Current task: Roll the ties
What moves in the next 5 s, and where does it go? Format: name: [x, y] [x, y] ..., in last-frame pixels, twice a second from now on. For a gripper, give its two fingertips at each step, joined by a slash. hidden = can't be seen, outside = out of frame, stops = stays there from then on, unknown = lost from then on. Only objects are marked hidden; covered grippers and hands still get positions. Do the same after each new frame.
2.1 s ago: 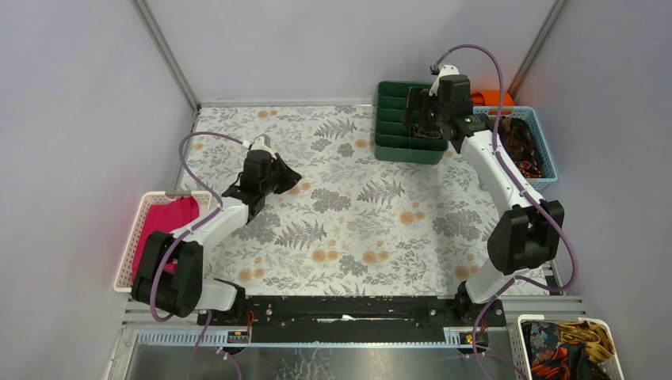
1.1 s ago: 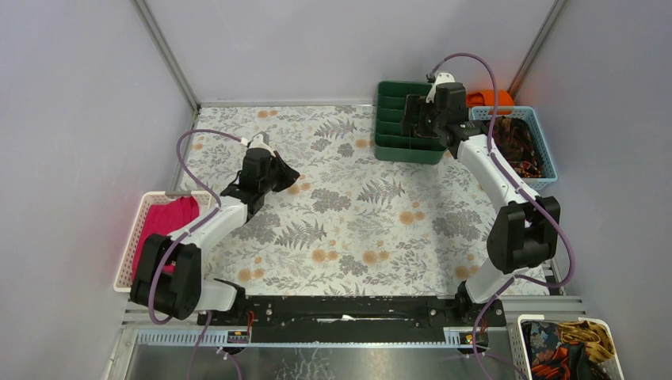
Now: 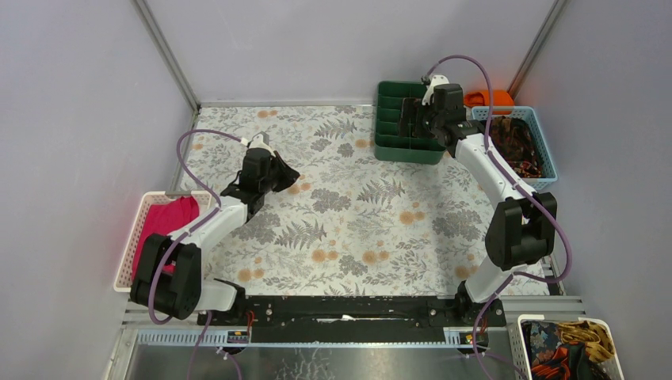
brown patterned tie: [512, 143] [512, 143] [512, 143] [512, 143] [512, 143] [512, 143] [512, 143] [512, 143] [512, 143] [510, 141] [489, 125]
robot's right gripper: [397, 127]/[424, 126] [396, 128]/[423, 127] [394, 125]/[420, 124] [394, 125]/[420, 124] [393, 124]/[418, 123] [418, 113]/[446, 116] [481, 120]/[495, 127] [501, 125]/[514, 132] [506, 127]/[516, 133] [503, 131]/[503, 131] [519, 101]/[519, 101]

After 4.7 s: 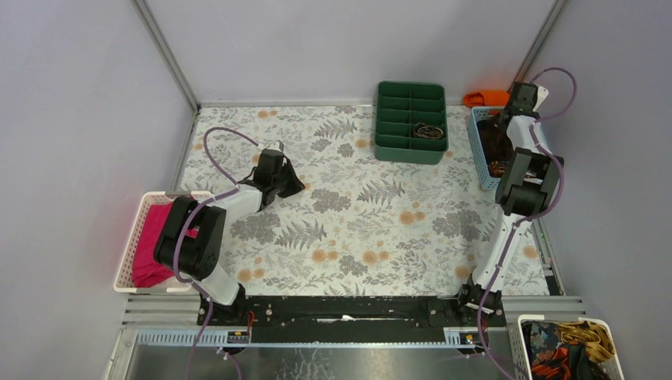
brown patterned tie: [508, 140] [478, 117] [433, 112] [349, 170] [319, 226] [317, 238] [327, 231] [330, 228] [339, 222] [374, 208] [378, 208]
robot's left gripper: [304, 184]/[304, 184] [303, 181]/[303, 181] [300, 168]/[300, 168] [268, 157]/[268, 157] [248, 161]/[248, 161] [245, 164]/[245, 164] [255, 168]/[255, 168] [266, 170]/[266, 170] [275, 172]/[275, 172] [316, 169]/[316, 169] [344, 164]/[349, 162]
robot's right gripper: [506, 127]/[506, 127] [522, 83]/[522, 83] [434, 84]/[434, 84] [345, 154]/[345, 154] [306, 223]/[306, 223] [290, 206]/[300, 204] [323, 203]/[335, 198] [338, 242]/[341, 241] [359, 230]/[362, 228] [399, 215]/[403, 213] [398, 215]/[402, 213]

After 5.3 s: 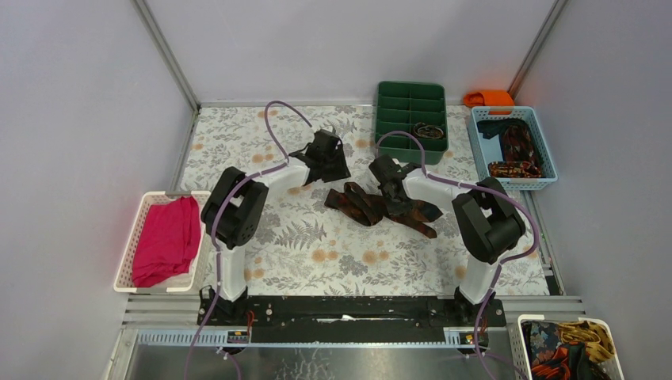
brown patterned tie: [378, 208] [378, 209] [373, 207] [365, 205] [362, 203] [376, 202] [391, 208] [395, 206] [395, 202] stops
robot's left gripper: [340, 176]/[348, 174] [352, 186]/[352, 186] [325, 173]/[325, 173] [262, 173]/[262, 173] [247, 186]/[247, 186] [260, 200]/[260, 200] [279, 219]/[279, 219] [290, 220]/[290, 220] [297, 223]/[297, 223] [303, 222]/[303, 222] [302, 226]/[302, 226]
robot's right gripper: [398, 215]/[403, 213] [398, 214]/[403, 213] [398, 214]/[403, 213] [401, 213]/[405, 212] [415, 207]/[419, 207] [446, 203]/[451, 203] [461, 202]/[467, 203] [467, 196]/[472, 196] [459, 177]/[462, 178] [443, 164]/[452, 166] [443, 169]/[458, 173]

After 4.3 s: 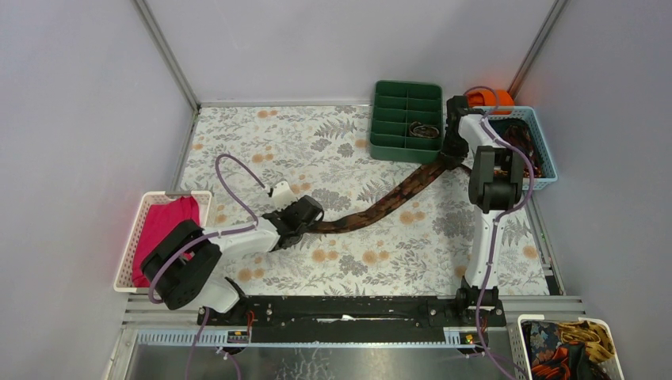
robot's left gripper: [303, 222]/[303, 222] [302, 223]/[302, 223] [300, 233]/[300, 233] [300, 234]/[300, 234] [301, 233]/[301, 233] [301, 233]/[301, 233] [296, 238]/[306, 235] [290, 220]/[300, 215] [260, 198]/[266, 195] [229, 198]/[234, 194] [219, 203]/[224, 198]
robot's right gripper: [446, 164]/[453, 165] [442, 167]/[456, 171] [452, 172]/[460, 174] [454, 171]/[454, 171] [448, 148]/[448, 148] [445, 151]/[457, 151] [434, 146]/[449, 147] [370, 186]/[380, 183] [310, 234]/[320, 226] [288, 244]/[298, 235] [292, 242]/[294, 240]

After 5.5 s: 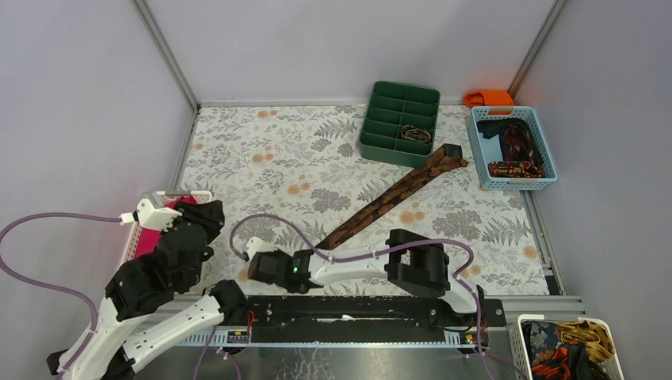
robot's left gripper: [214, 207]/[219, 201] [216, 208]/[221, 203] [215, 208]/[221, 203] [225, 206]/[227, 204] [253, 206]/[253, 206] [277, 209]/[277, 209] [299, 211]/[299, 211] [319, 230]/[319, 230] [322, 238]/[322, 238] [328, 241]/[328, 241] [321, 244]/[321, 244]
robot's right gripper: [286, 267]/[286, 267] [289, 271]/[295, 262] [294, 267]/[294, 267] [298, 278]/[298, 278] [310, 272]/[310, 272] [321, 264]/[322, 264] [334, 253]/[334, 253] [337, 251]/[343, 248] [335, 247]/[346, 241] [351, 261]/[351, 261] [334, 268]/[334, 268]

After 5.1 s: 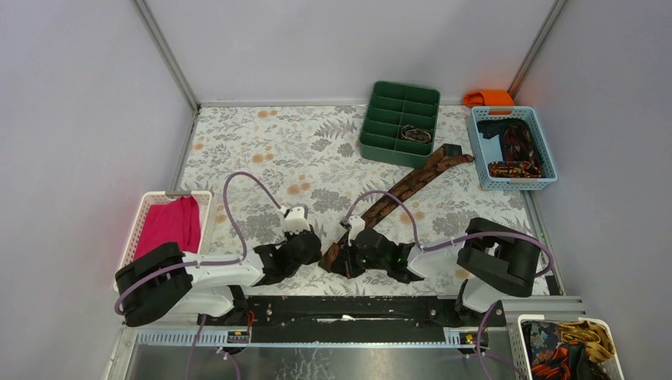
robot's left gripper: [321, 244]/[321, 244] [310, 229]/[310, 229] [256, 206]/[256, 206] [238, 207]/[238, 207] [239, 208]/[239, 208] [239, 207]/[239, 207] [247, 208]/[247, 208] [262, 204]/[262, 204] [280, 204]/[280, 204] [293, 204]/[293, 204] [300, 204]/[300, 204]
robot's right gripper: [332, 269]/[332, 269] [337, 269]/[337, 269] [330, 265]/[339, 254] [323, 269]/[332, 253] [325, 271]/[334, 254] [326, 261]/[331, 255] [315, 258]/[318, 255] [319, 252]/[321, 250] [327, 250]/[329, 249] [331, 242]/[332, 243] [340, 241]/[342, 241]

